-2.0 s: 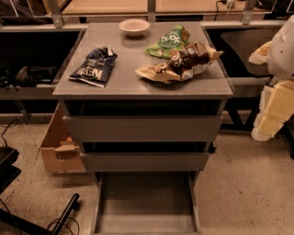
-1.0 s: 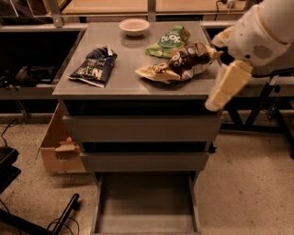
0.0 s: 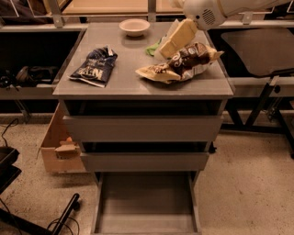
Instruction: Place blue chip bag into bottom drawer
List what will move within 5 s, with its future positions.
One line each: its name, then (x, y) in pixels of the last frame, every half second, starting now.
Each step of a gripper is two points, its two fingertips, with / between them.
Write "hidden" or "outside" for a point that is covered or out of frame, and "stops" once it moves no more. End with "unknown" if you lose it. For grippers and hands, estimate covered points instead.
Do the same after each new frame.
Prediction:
blue chip bag: (94, 67) (94, 67) (94, 67) (94, 67) (94, 68) (93, 68) (91, 67) (101, 66) (111, 66) (122, 74) (136, 99)
robot gripper: (159, 56)/(171, 2) (140, 59)/(151, 11) (121, 62)/(132, 23) (105, 67)/(117, 35) (95, 73)/(107, 45) (88, 76)/(99, 56) (90, 73)/(92, 68) (100, 73)/(103, 68) (111, 73)/(113, 68) (122, 81)/(124, 76) (137, 106)/(139, 100)

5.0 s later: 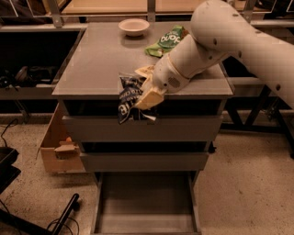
blue chip bag: (136, 99) (148, 129) (153, 140) (138, 162) (126, 192) (127, 199) (129, 200) (148, 204) (157, 208) stops
robot gripper: (137, 106)/(139, 100) (150, 136)/(152, 129) (154, 147)/(156, 140) (139, 168)/(142, 162) (126, 197)/(128, 192) (127, 204)/(129, 199) (130, 204)/(132, 200) (147, 207)/(149, 204) (156, 212)/(157, 208) (157, 210)/(157, 207) (155, 211)/(158, 205)

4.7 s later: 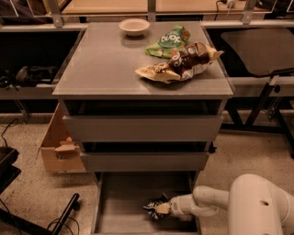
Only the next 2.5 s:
robot gripper: (157, 210)/(158, 207) (155, 212)/(158, 204) (153, 214)/(159, 201) (156, 218)/(165, 203) (170, 228)/(180, 214) (179, 233)/(190, 222)

